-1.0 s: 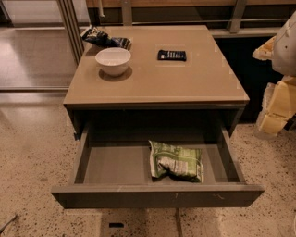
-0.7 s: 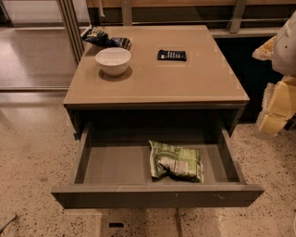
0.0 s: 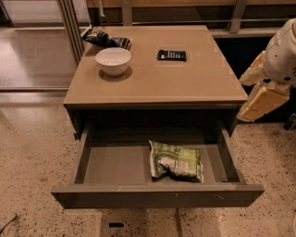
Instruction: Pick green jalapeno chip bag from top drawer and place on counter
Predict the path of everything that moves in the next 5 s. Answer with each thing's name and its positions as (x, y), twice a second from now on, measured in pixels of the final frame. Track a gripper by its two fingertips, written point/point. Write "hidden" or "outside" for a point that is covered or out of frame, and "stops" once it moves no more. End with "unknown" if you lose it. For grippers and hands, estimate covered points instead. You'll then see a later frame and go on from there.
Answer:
robot gripper: (240, 82)/(239, 118) (215, 108)/(214, 118) (198, 126)/(197, 133) (190, 140)/(189, 146) (185, 145)/(185, 151) (184, 147)/(184, 153) (184, 148)/(183, 154) (183, 144)/(180, 162) (182, 140)/(176, 170) (180, 144)/(175, 166) (178, 148)/(174, 163)

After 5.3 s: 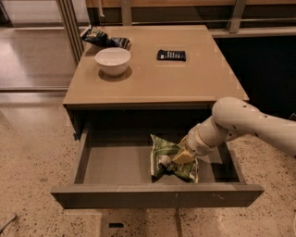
green jalapeno chip bag: (173, 159) (173, 137) (172, 114) (172, 98) (174, 94) (176, 87) (174, 77) stops
robot gripper: (177, 150)/(173, 161) (177, 128)/(173, 138) (176, 105)/(173, 114) (177, 89)/(174, 98) (178, 85)/(175, 94) (180, 79)/(177, 88) (179, 70)/(176, 78) stops

